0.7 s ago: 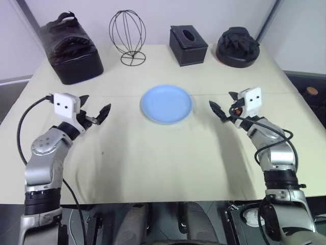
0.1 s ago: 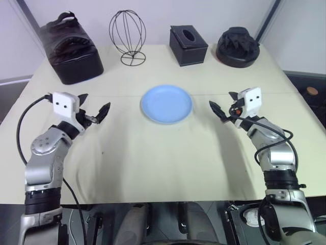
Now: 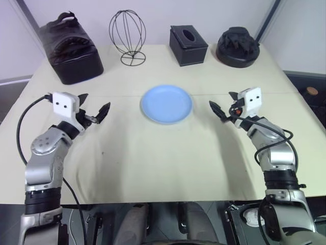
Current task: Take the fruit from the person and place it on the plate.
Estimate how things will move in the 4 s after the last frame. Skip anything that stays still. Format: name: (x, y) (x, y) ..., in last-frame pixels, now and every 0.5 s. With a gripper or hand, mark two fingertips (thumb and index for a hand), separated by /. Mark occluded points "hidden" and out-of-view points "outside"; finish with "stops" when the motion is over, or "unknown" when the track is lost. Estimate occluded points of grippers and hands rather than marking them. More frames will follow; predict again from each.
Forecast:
orange fruit: hidden hidden (259, 60) (209, 63) (206, 68) (207, 67) (207, 66) (207, 67) (184, 84)
left gripper: (88, 93)/(110, 102) (88, 93)/(110, 102) (88, 93)/(110, 102) (88, 92)/(110, 102) (98, 87)/(116, 101) (118, 80)/(130, 101) (123, 84)/(136, 105) (122, 88)/(136, 108) (117, 96)/(130, 115)
right gripper: (209, 101)/(229, 92) (209, 101)/(229, 92) (209, 101)/(229, 92) (209, 101)/(229, 92) (210, 101)/(229, 92) (205, 92)/(225, 82) (194, 75)/(215, 66) (194, 70)/(213, 62) (172, 86)/(189, 77)
human hand: outside outside (269, 57)/(241, 62) (213, 55)/(188, 60) (210, 60)/(185, 64) (212, 60)/(187, 64) (213, 60)/(189, 64) (211, 59)/(187, 66) (266, 74)/(259, 80)

